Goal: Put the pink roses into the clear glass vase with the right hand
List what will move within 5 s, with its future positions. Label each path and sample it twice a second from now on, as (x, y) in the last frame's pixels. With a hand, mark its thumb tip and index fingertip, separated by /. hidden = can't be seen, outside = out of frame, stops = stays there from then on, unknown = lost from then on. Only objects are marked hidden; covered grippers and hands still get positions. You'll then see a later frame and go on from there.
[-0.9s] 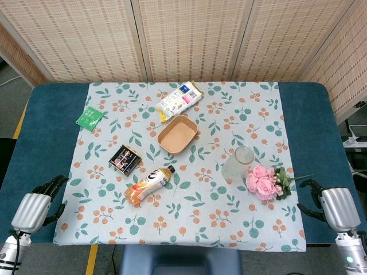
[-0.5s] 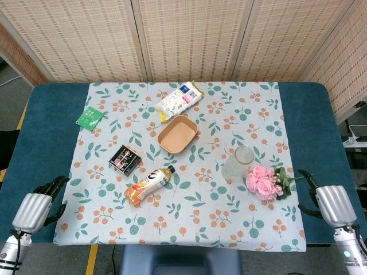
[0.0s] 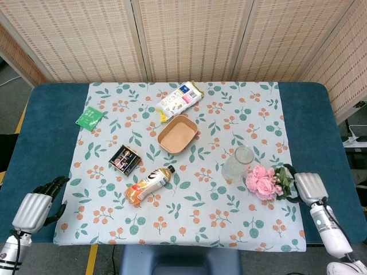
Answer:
pink rose bouquet: (269, 183) (268, 183) (268, 184) (265, 195) (262, 168) (261, 141) (253, 139) (249, 150) (251, 154) (257, 161) (260, 160)
right robot hand: (286, 198)/(283, 165) (280, 197)/(278, 170) (279, 195)/(275, 172) (275, 208)/(271, 178) (272, 187)/(270, 161) (265, 164)/(264, 140) (257, 162)/(256, 139) (256, 172)/(254, 148) (257, 176)/(256, 152) (265, 181)/(263, 157) (267, 181)/(265, 156)

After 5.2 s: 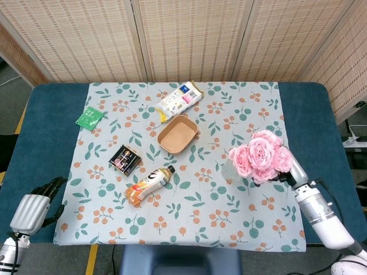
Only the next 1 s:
pink rose bouquet: (260, 158) (244, 155) (223, 151)
right robot hand: (266, 179)/(265, 155) (255, 176)/(256, 140) (255, 174)/(260, 131)

